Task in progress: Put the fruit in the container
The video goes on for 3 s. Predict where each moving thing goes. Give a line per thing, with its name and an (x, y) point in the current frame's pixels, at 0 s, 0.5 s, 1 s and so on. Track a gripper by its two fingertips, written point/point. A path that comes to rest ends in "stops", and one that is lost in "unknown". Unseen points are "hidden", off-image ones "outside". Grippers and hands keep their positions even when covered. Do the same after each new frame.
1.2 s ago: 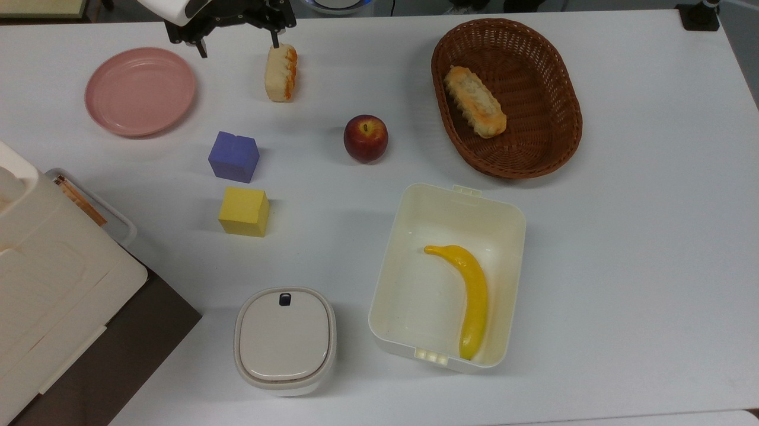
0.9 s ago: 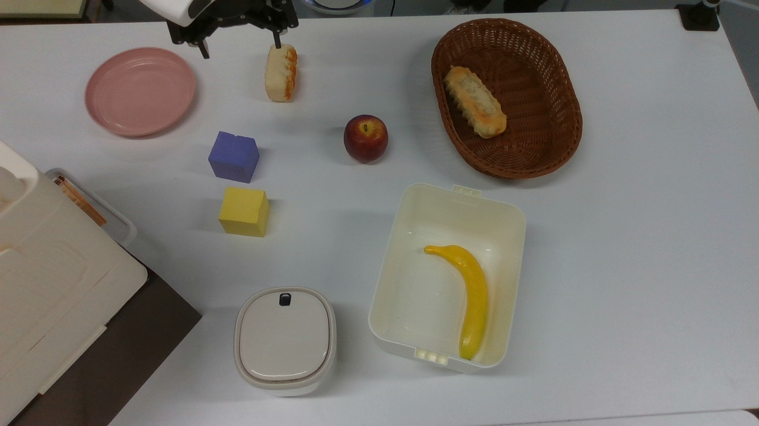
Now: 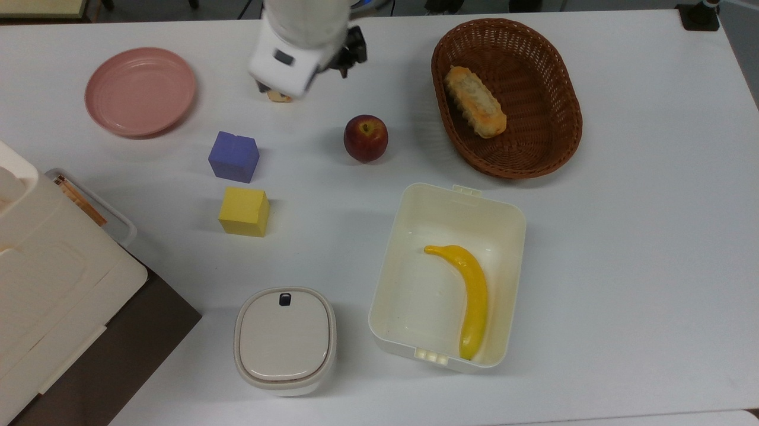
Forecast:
red apple: (365, 138) (365, 138) (365, 138) (366, 138) (366, 137) (400, 159) (422, 222)
gripper: (283, 88)/(340, 72) (317, 110)/(368, 94) (338, 126)/(385, 113) (352, 145)/(397, 134) (353, 145)/(391, 137) (360, 131)/(408, 129) (397, 177)/(458, 188)

